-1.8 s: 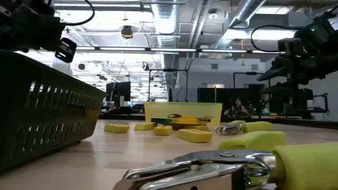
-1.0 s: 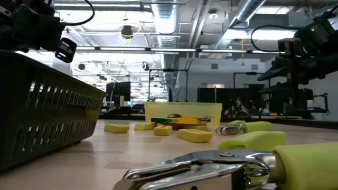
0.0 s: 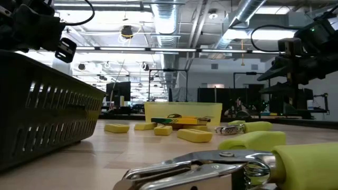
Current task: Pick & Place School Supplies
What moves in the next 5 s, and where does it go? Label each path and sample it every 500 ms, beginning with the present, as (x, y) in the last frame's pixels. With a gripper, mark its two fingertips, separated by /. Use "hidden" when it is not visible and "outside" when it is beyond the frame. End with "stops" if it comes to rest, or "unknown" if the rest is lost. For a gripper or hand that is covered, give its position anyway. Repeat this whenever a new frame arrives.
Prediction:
robot's left gripper: (65, 25)/(61, 22) (65, 26)/(61, 22) (65, 26)/(61, 22) (65, 24)/(61, 21) outside outside outside outside (103, 8)/(101, 5) (148, 0)/outside (164, 19)/(163, 16)
robot's right gripper: (257, 82)/(259, 93) (257, 82)/(259, 93) (257, 82)/(259, 93) (257, 82)/(259, 93) (255, 80)/(257, 91) (245, 52)/(245, 62) (245, 46)/(245, 56) (247, 37)/(246, 47) (247, 28)/(244, 40) outside outside

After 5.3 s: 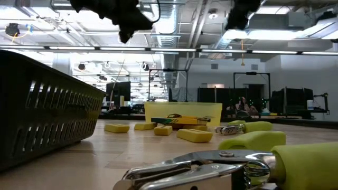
metal hole punch with yellow-green handles: (245, 127) (245, 127) (245, 127) (245, 127) (245, 127) (245, 127) (245, 127) (245, 127) (243, 127) (253, 125) (264, 69)
robot's left gripper: (151, 28)/(151, 26) (147, 50)/(147, 49) (148, 60)/(148, 58) (148, 60)/(149, 58) (148, 60)/(149, 58) (148, 60)/(149, 58) (148, 61)/(148, 59) (135, 80)/(135, 78) (136, 81)/(136, 79) (142, 76)/(142, 74) (146, 71)/(146, 70)
robot's right gripper: (230, 24)/(227, 32) (251, 73)/(245, 80) (245, 103)/(239, 107) (247, 105)/(242, 110) (267, 112)/(259, 118) (259, 112)/(252, 117) (249, 124)/(244, 129) (249, 133)/(243, 137) (244, 137)/(243, 137) (247, 122)/(247, 122) (261, 64)/(261, 65)

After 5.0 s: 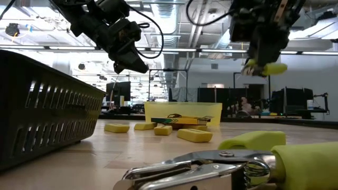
metal hole punch with yellow-green handles: (264, 69) (305, 38) hidden hidden hidden hidden hidden hidden hidden hidden hidden
robot's left gripper: (146, 71)/(146, 70) (148, 69)/(148, 68) (149, 68)/(150, 66) (150, 68)/(151, 66) (150, 67)/(151, 65) (151, 67)/(152, 65) (152, 65)/(153, 63) (151, 56)/(151, 53) (170, 39)/(171, 30) (221, 61)/(227, 50) (229, 59)/(235, 49)
robot's right gripper: (261, 64)/(261, 65) (310, 32)/(310, 32) outside outside outside outside outside outside outside outside outside

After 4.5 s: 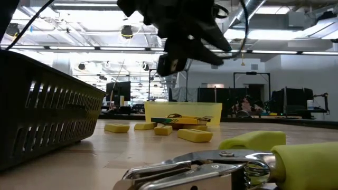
metal hole punch with yellow-green handles: (244, 165) (244, 165) (244, 165) (244, 165) (244, 165) (244, 165) (241, 166) (236, 166) (232, 167) (231, 167) (238, 152)
robot's left gripper: (221, 61)/(227, 50) (229, 59)/(235, 49) (281, 18)/(285, 9) (224, 20)/(224, 19) outside outside outside outside outside outside (117, 1)/outside
robot's right gripper: outside outside outside outside outside (270, 46)/(249, 69) (314, 117)/(279, 134) (297, 115)/(265, 133) (289, 90)/(255, 116) (271, 141)/(242, 158) (233, 153)/(220, 163)

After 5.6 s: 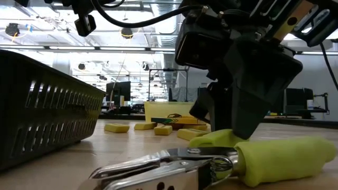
metal hole punch with yellow-green handles: (222, 163) (201, 123) (235, 82) (267, 39) (295, 25) (320, 31) hidden hidden hidden hidden hidden
robot's left gripper: outside outside outside outside outside (145, 9)/(145, 5) (147, 8)/(147, 3) outside outside outside outside
robot's right gripper: (242, 145)/(224, 157) (229, 154)/(225, 157) (256, 130)/(254, 131) (281, 55)/(280, 57) (316, 24)/(316, 25) outside outside outside outside outside outside

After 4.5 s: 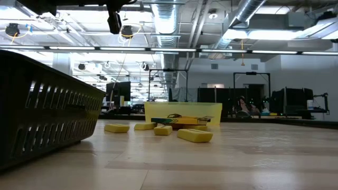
robot's left gripper: outside outside outside (149, 2)/outside (154, 14)/(154, 9) (154, 12)/(154, 7) (154, 11)/(154, 6) (154, 7)/(155, 3) (153, 37)/(154, 32) (145, 62)/(146, 57) (143, 67)/(145, 63)
robot's right gripper: outside outside outside outside outside outside outside outside/(321, 7) outside/(205, 9) (183, 28)/(186, 40) (209, 74)/(217, 88)

